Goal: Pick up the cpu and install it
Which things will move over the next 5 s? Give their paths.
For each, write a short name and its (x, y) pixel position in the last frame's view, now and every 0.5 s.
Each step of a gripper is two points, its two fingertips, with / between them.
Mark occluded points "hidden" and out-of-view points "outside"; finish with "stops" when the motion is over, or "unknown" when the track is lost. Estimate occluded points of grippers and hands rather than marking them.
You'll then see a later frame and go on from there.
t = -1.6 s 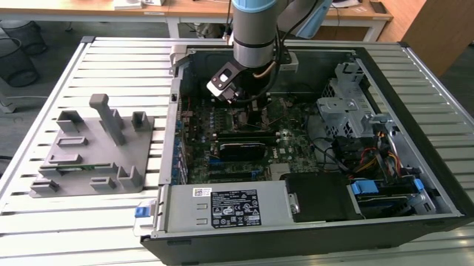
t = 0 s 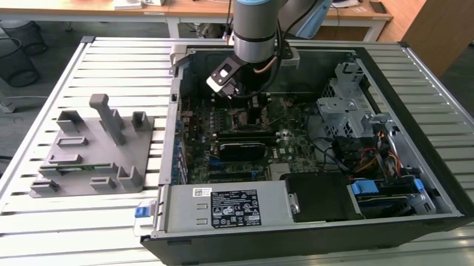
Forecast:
gripper: (251, 128)/(249, 113) (250, 124)/(249, 115) (250, 121)/(250, 118) stops

